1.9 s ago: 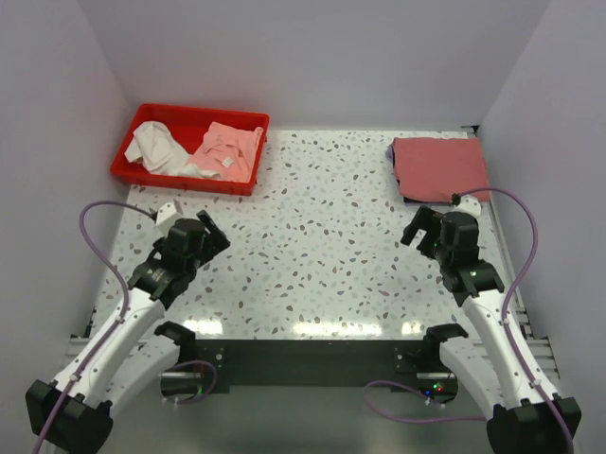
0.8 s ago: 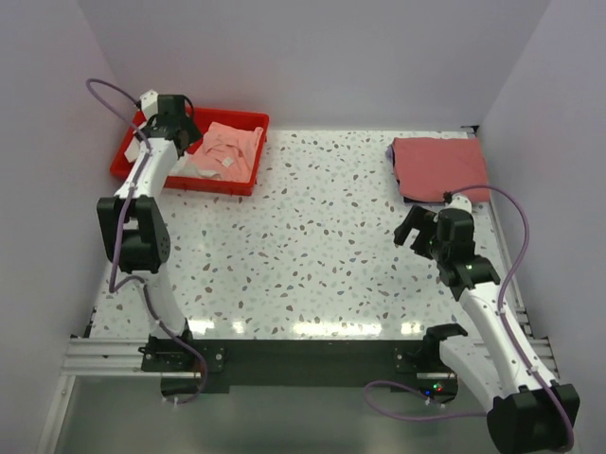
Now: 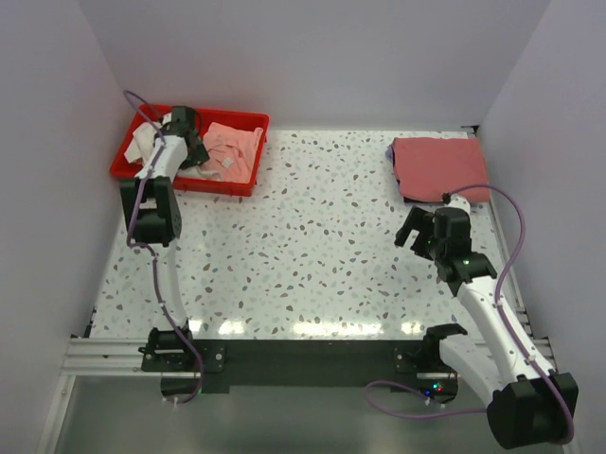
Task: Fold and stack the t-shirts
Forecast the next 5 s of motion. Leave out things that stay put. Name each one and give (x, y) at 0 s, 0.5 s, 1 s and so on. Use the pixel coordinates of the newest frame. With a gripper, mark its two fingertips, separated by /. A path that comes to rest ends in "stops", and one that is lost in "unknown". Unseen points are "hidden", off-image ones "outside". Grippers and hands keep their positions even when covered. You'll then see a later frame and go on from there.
white t-shirt with red print: (163, 153) (164, 154) (176, 154) (176, 149) (182, 157) (187, 162) (186, 161) (185, 156) (203, 130) (304, 167) (351, 223)
light pink t-shirt: (228, 152) (228, 152) (219, 152) (216, 143) (224, 148) (228, 152) (228, 152) (228, 151) (224, 151) stops
robot's left gripper: (175, 174)/(198, 164) (190, 169)/(190, 169) (178, 142)/(179, 142) (174, 114)/(175, 114) (195, 145)/(222, 136) (175, 150)/(204, 139) (195, 170)/(216, 161) (199, 156)/(201, 155) (184, 95)/(187, 94) (304, 117)/(307, 119) (339, 158)/(341, 161)

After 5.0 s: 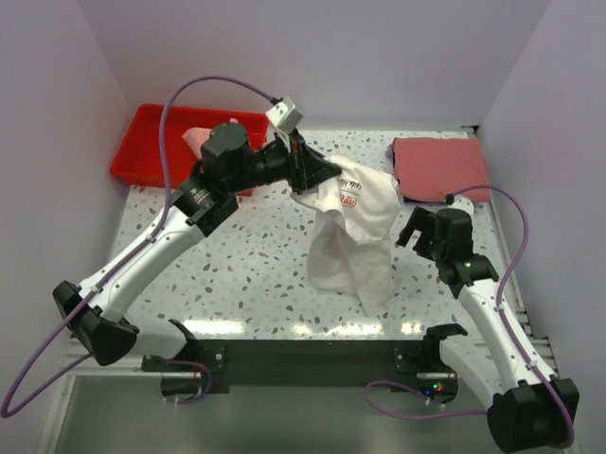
white t-shirt with red print: (352, 227) (305, 250) (305, 250) (305, 250) (305, 250) (305, 250) (303, 251) (301, 252) (299, 251) (299, 249) (291, 239)
robot's left gripper: (338, 166)/(340, 168) (235, 228)/(264, 225) (236, 239)/(268, 236) (300, 248)/(330, 252) (297, 236)/(319, 235) (303, 232)/(303, 232) (282, 232)/(282, 232) (226, 244)/(226, 244) (211, 249)/(211, 249) (208, 245)/(208, 245) (188, 193)/(188, 193)
robot's right gripper: (401, 233)/(432, 245) (398, 237)/(428, 248) (384, 245)/(414, 253) (376, 258)/(403, 268) (373, 259)/(400, 269) (371, 263)/(398, 271) (366, 276)/(392, 281) (364, 291)/(386, 291) (371, 284)/(382, 284) (380, 268)/(380, 268) (401, 195)/(401, 195)

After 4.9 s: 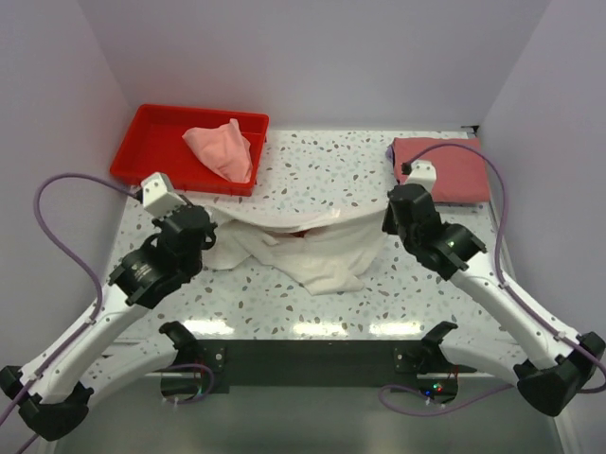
white t-shirt with red print: (298, 244) (271, 228) (284, 239) (294, 250) (298, 253) (298, 243) (305, 213) (312, 215) (304, 255) (296, 272) (294, 278)
robot's left gripper: (199, 207)/(199, 207) (122, 176)/(122, 176) (78, 172)/(78, 172) (175, 155)/(175, 155) (213, 197)/(213, 197) (216, 184)/(216, 184) (173, 153)/(173, 153) (112, 165)/(112, 165) (170, 138)/(170, 138) (194, 193)/(225, 179) (216, 263)/(243, 251)
robot's right gripper: (389, 211)/(389, 211) (450, 176)/(451, 176) (519, 184)/(520, 184) (451, 161)/(452, 161) (419, 186)/(419, 186) (409, 169)/(409, 169) (469, 145)/(469, 145) (543, 166)/(543, 166) (481, 142)/(481, 142) (398, 179)/(432, 181) (383, 221)/(414, 227)

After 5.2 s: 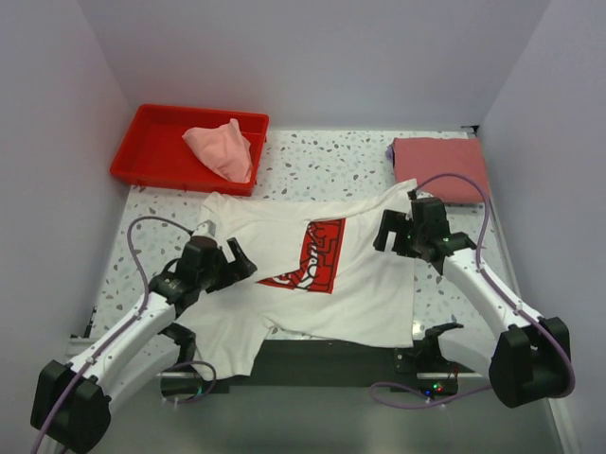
robot's left gripper: (229, 278)/(255, 267) (239, 285)/(251, 279) (239, 282)/(241, 281) (236, 239)/(236, 239) (234, 211)/(234, 211) (232, 200)/(232, 200) (227, 186)/(227, 186) (214, 168)/(214, 168) (202, 164)/(202, 164) (206, 154)/(206, 154) (211, 166)/(211, 166)
robot's right gripper: (374, 243)/(405, 249) (376, 244)/(406, 250) (378, 244)/(408, 250) (388, 225)/(420, 234) (390, 185)/(418, 198) (399, 176)/(415, 184) (404, 182)/(415, 187) (411, 184)/(411, 185) (413, 184)/(413, 184) (422, 181)/(422, 182) (421, 195)/(422, 195)

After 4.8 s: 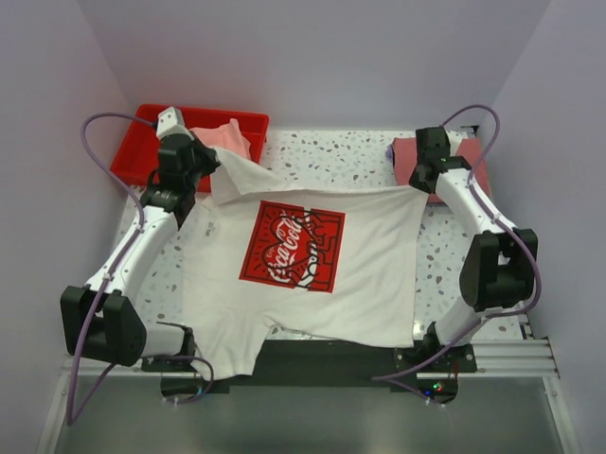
white t-shirt with red print: (294, 266) (294, 275) (294, 280) stops
robot's left gripper: (212, 151)/(212, 151) (203, 184)/(203, 184) (200, 222)/(200, 222) (203, 243)/(203, 243) (212, 220)/(212, 220) (217, 217)/(217, 217) (215, 220)/(215, 220) (214, 222)/(214, 222) (213, 222)/(213, 222) (210, 227)/(210, 227) (207, 250)/(207, 250)
robot's right gripper: (423, 186)/(424, 186) (422, 206)/(422, 206) (416, 239)/(416, 239) (400, 254)/(423, 261) (336, 240)/(366, 232) (243, 274)/(263, 253) (228, 259)/(240, 244) (233, 253)/(240, 244) (238, 248)/(238, 248) (239, 248)/(239, 248) (250, 268)/(250, 268)

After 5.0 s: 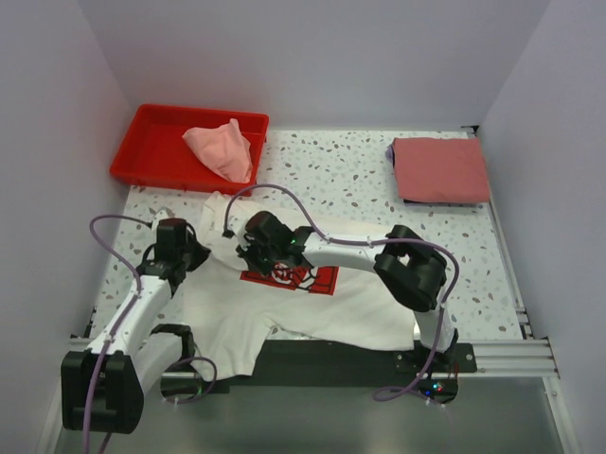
white t-shirt with red print: (294, 282) (294, 282) (294, 282) (294, 282) (294, 282) (293, 282) (290, 280) (284, 272) (278, 266) stops
robot's left gripper: (207, 251)/(207, 251) (203, 268)/(203, 268) (201, 275)/(201, 275) (189, 291)/(209, 267) (191, 243)/(213, 219) (227, 232)/(252, 216) (216, 230)/(240, 212) (203, 229)/(226, 210) (191, 226)/(212, 206) (187, 222)/(210, 202) (216, 279)/(246, 266)
robot's right gripper: (250, 269)/(250, 269) (251, 275)/(251, 275) (255, 284)/(255, 284) (253, 296)/(265, 280) (268, 248)/(293, 231) (357, 233)/(388, 234) (359, 233)/(389, 234) (351, 218)/(380, 216) (343, 207)/(371, 205) (345, 197)/(374, 195) (352, 212)/(382, 211)

